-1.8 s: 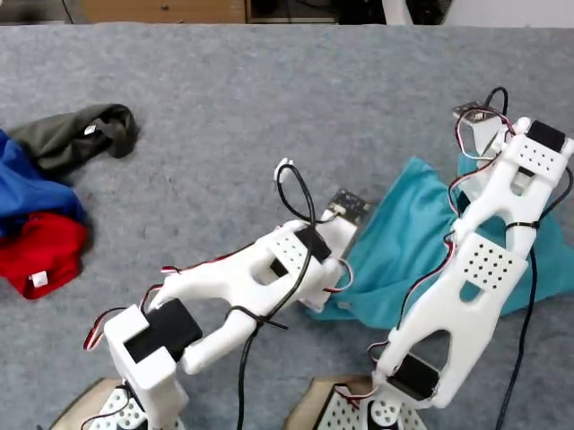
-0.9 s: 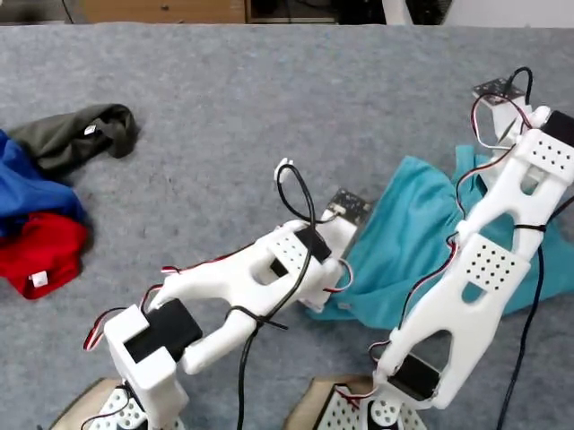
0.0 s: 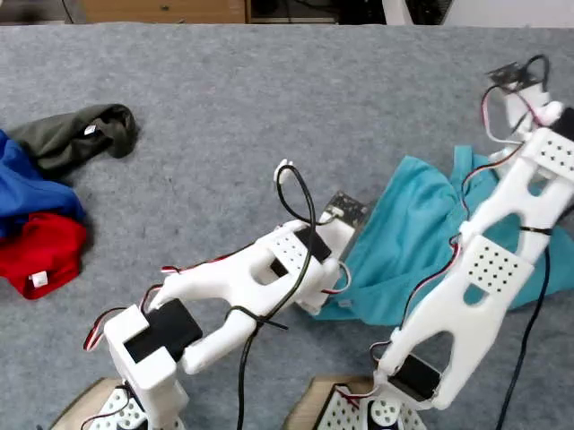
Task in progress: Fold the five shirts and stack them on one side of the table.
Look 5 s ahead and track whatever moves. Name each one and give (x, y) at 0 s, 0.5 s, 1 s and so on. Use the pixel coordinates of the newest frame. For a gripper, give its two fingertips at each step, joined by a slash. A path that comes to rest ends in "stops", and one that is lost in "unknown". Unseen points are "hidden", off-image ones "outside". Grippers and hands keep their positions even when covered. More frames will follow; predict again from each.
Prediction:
left gripper: (311, 305)/(305, 300) (323, 297)/(309, 291) (341, 255)/(318, 245) (347, 250)/(318, 238) (340, 273)/(313, 255) (345, 279)/(318, 260) (345, 275)/(325, 262) (337, 268)/(327, 261) (332, 254)/(327, 250) (330, 250)/(326, 246) (329, 246)/(324, 242)
right gripper: (498, 177)/(516, 168) (572, 233)/(572, 224) (565, 233)/(572, 225) (554, 231)/(570, 223) (548, 230)/(567, 222) (547, 230)/(566, 222) (547, 230)/(566, 222) (546, 230)/(565, 222) (544, 230)/(563, 222) (538, 232)/(551, 226) (532, 234)/(539, 229)

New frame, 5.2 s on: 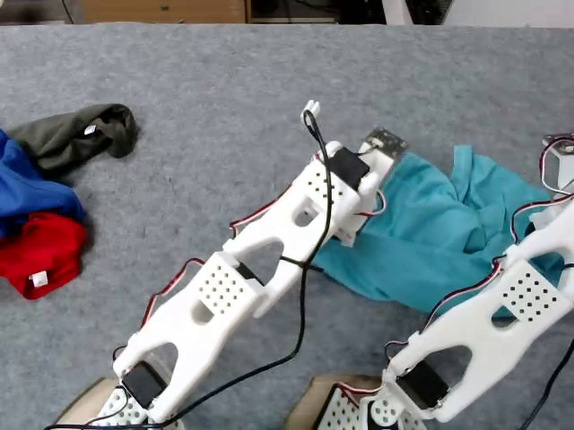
teal t-shirt: (457, 236) (463, 209) (447, 162) (413, 174) (413, 205) (382, 175) (363, 167) (362, 180) (361, 193) (359, 207) (358, 221)
left gripper: (328, 245)/(324, 241) (330, 196)/(326, 192) (285, 117)/(276, 112) (192, 90)/(179, 82) (148, 115)/(135, 110) (171, 100)/(160, 98) (205, 90)/(198, 88) (221, 112)/(214, 110) (237, 134)/(230, 133) (237, 155)/(230, 153) (226, 174)/(220, 172)
right gripper: (529, 235)/(535, 230) (539, 214)/(544, 210) outside outside outside outside (534, 67)/(541, 64) (534, 87)/(540, 84) (534, 108)/(540, 105) (527, 142)/(533, 138) (516, 185)/(521, 181)

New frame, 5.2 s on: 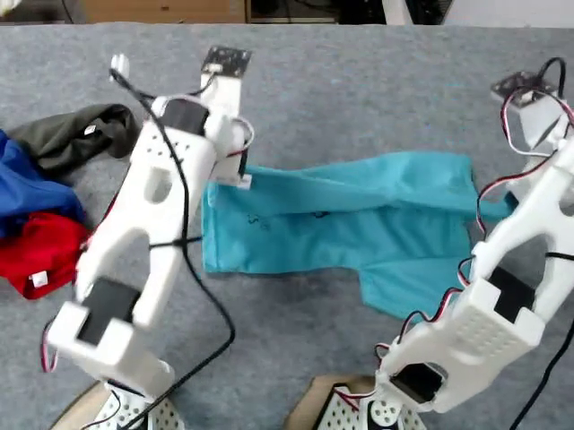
teal t-shirt: (357, 227) (357, 228) (355, 232) (353, 232) (352, 233) (350, 233) (348, 233) (346, 231) (345, 225) stops
left gripper: (222, 182)/(215, 179) (210, 226)/(204, 223) (206, 240)/(200, 237) (206, 247)/(195, 244) (206, 254)/(190, 250) (205, 262)/(186, 256) (215, 220)/(190, 216) (221, 196)/(196, 194) (220, 179)/(198, 178) (225, 171)/(201, 168) (221, 200)/(197, 196)
right gripper: (511, 202)/(517, 198) (507, 234)/(512, 230) (486, 271)/(491, 268) (482, 280)/(490, 275) (478, 289)/(489, 283) (474, 298)/(488, 290) (458, 244)/(476, 234) (450, 203)/(470, 194) (451, 176)/(470, 168) (465, 157)/(484, 149) (470, 168)/(489, 159)

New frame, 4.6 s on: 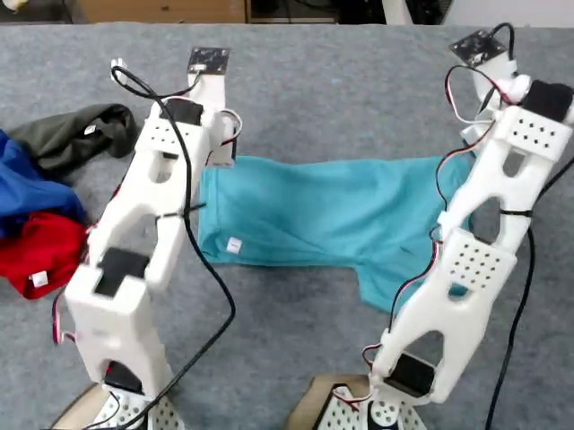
left gripper: (226, 169)/(202, 167) (220, 208)/(196, 203) (205, 242)/(180, 236) (205, 244)/(180, 238) (204, 244)/(180, 239) (204, 245)/(179, 240) (204, 245)/(179, 240) (204, 247)/(179, 242) stops
right gripper: (468, 153)/(488, 145) (470, 172)/(490, 163) (420, 230)/(439, 221) (417, 246)/(437, 237) (414, 262)/(433, 252) (411, 277)/(430, 267) (418, 276)/(436, 264) (413, 292)/(431, 280) (412, 292)/(430, 280) (414, 283)/(432, 271) (411, 296)/(429, 283)

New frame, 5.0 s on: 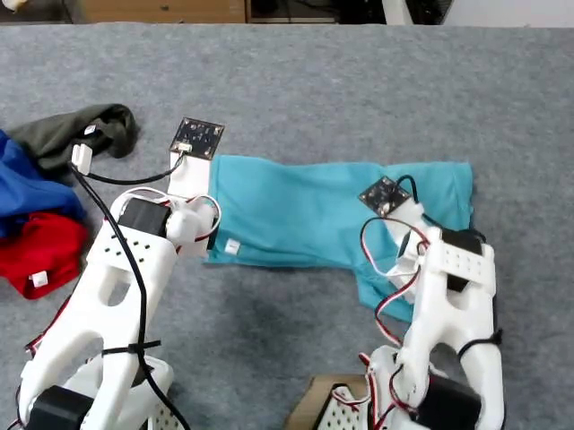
left gripper: (204, 251)/(179, 245) (204, 251)/(179, 245) (204, 251)/(179, 245) (204, 250)/(179, 245) (213, 233)/(189, 228) (236, 254)/(211, 248) (207, 251)/(184, 243) (230, 249)/(206, 243) (230, 253)/(206, 248) (227, 204)/(203, 199) (203, 183)/(179, 182)
right gripper: (411, 296)/(429, 283) (401, 317)/(418, 305) (399, 328)/(416, 316) (413, 317)/(430, 302) (430, 244)/(448, 232) (432, 196)/(452, 188) (435, 182)/(455, 175) (439, 175)/(458, 168) (442, 177)/(460, 169) (454, 163)/(472, 156) (449, 177)/(463, 171)

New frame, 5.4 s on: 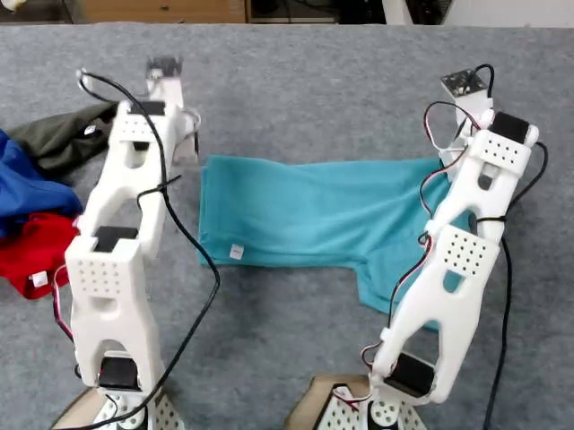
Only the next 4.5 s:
left gripper: (195, 174)/(171, 173) (225, 180)/(209, 178) (211, 182)/(200, 181) (216, 155)/(195, 153) (215, 157)/(190, 155) (199, 197)/(174, 193) (193, 222)/(169, 218) (193, 226)/(169, 222) stops
right gripper: (452, 177)/(459, 174) (452, 177)/(458, 174) (452, 175)/(458, 171) (458, 157)/(474, 150) (472, 159)/(491, 150) (457, 236)/(474, 222) (434, 304)/(446, 286) (425, 318)/(436, 301) (421, 320)/(432, 304) (422, 313)/(432, 298)

